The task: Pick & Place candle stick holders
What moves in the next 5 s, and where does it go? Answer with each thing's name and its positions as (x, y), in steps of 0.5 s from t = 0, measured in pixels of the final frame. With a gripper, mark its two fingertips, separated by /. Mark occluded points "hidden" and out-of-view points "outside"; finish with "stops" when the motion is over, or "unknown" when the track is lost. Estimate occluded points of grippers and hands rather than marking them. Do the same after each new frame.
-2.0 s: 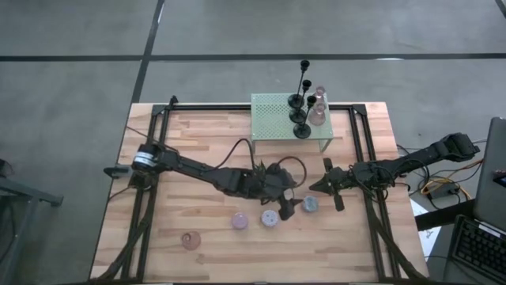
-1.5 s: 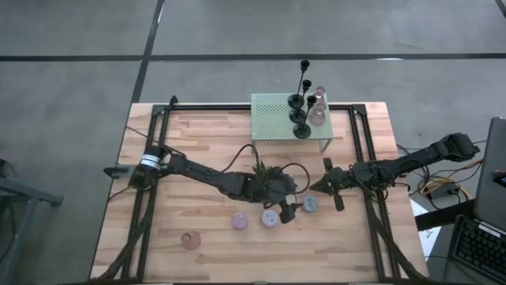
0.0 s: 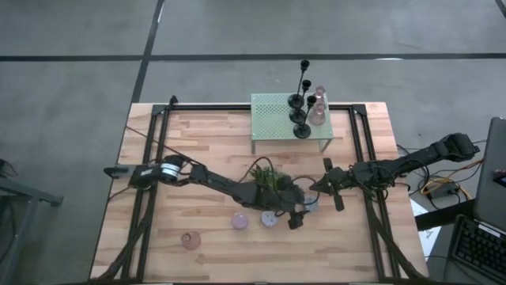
pale lavender candle holder: (270, 219) hidden hidden (270, 219) (270, 219) (274, 218) (278, 208) (279, 174) (277, 148) (274, 138) (271, 127)
robot's left gripper: (305, 193)/(310, 211) (279, 205)/(286, 223) (267, 210)/(275, 227) (267, 212)/(275, 228) (271, 213)/(279, 229) (273, 214)/(280, 228) (282, 200)/(290, 215) (277, 165)/(288, 177) (273, 139)/(287, 148) (268, 125)/(281, 132) (264, 116)/(278, 123)

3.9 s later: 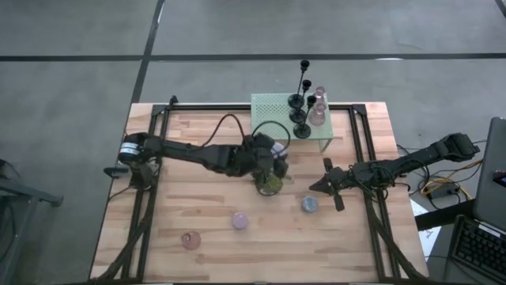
pale lavender candle holder: (277, 150) (275, 140) (272, 129) (269, 119) (266, 109) (265, 103) (264, 99) stops
robot's left gripper: (274, 143)/(287, 152) (269, 127)/(283, 134) (265, 117)/(278, 124) (263, 113)/(276, 119) (259, 107)/(273, 113) (258, 100)/(271, 107) stops

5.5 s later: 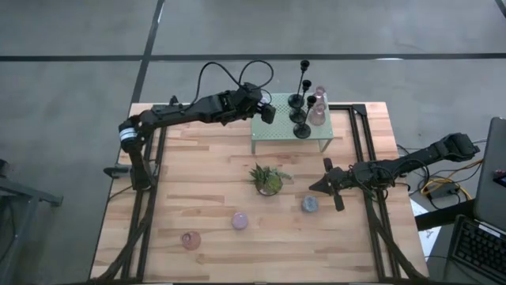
pale lavender candle holder: (264, 99) (264, 97) (264, 89) (274, 90) (276, 94) (273, 98) stops
robot's left gripper: (257, 98)/(270, 104) (257, 97)/(270, 104) (259, 85)/(272, 91) (271, 85)/(283, 91) (270, 90)/(282, 96) (267, 93)/(279, 100) (267, 92)/(281, 100) (270, 88)/(284, 97) (271, 91)/(285, 100) stops

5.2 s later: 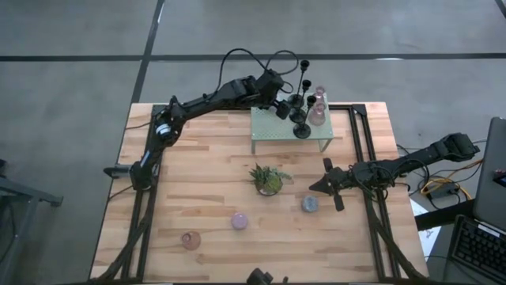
robot's left gripper: (271, 94)/(285, 104) (272, 96)/(286, 107) (272, 100)/(286, 111) (273, 101)/(286, 112) (272, 117)/(285, 128) (278, 139)/(290, 152) (280, 153)/(293, 167) (280, 153)/(293, 166) (280, 153)/(293, 166) (278, 167)/(291, 180) (268, 196)/(280, 211)

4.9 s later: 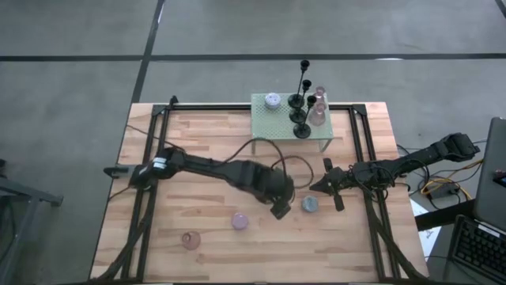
pink-purple round candle holder: (240, 221) hidden hidden hidden hidden hidden hidden hidden (270, 116) (273, 117) (276, 118)
robot's left gripper: (270, 191)/(282, 206) (249, 213)/(262, 227) (236, 218)/(250, 230) (238, 220)/(252, 232) (238, 223)/(251, 233) (243, 216)/(254, 227) (244, 204)/(255, 214) (256, 163)/(269, 171) (265, 120)/(278, 124) (268, 115)/(281, 119) (270, 112)/(284, 117)

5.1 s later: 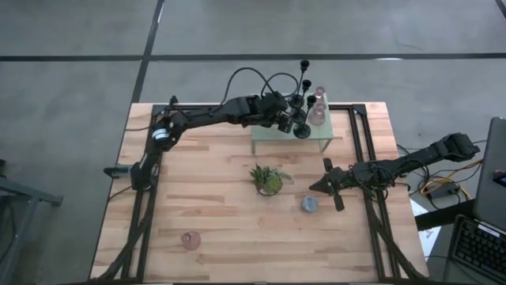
potted succulent plant: (269, 180) (269, 180) (269, 180) (269, 180) (269, 180) (269, 180) (269, 180) (270, 179) (263, 176) (257, 174) (257, 174)
robot's left gripper: (271, 113)/(284, 118) (270, 115)/(283, 120) (270, 112)/(286, 118) (282, 122)/(296, 131) (301, 162)/(311, 179) (305, 181)/(312, 199) (304, 189)/(311, 207) (309, 194)/(315, 212) stops

